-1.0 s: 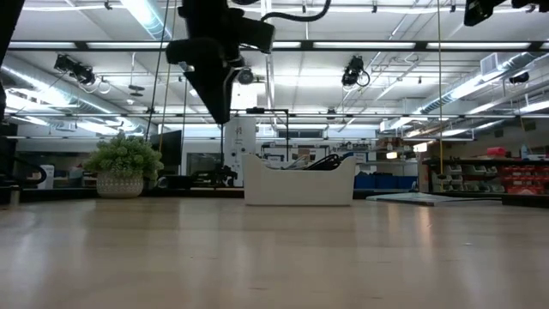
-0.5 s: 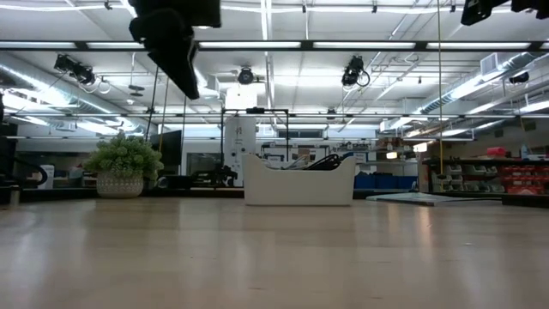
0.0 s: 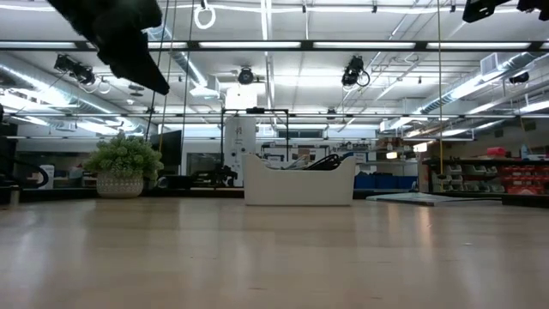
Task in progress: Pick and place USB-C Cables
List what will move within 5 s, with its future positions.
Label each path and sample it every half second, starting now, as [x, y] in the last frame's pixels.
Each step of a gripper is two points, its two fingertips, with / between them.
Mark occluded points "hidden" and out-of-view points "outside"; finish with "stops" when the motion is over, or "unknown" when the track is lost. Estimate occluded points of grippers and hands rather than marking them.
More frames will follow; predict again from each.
robot's left gripper: [168, 92]/[170, 89] [160, 103]/[162, 97] [154, 124]/[155, 118] [146, 137]/[146, 132] [147, 130]/[146, 124] [145, 124]/[143, 121] [150, 123]/[149, 123] stops

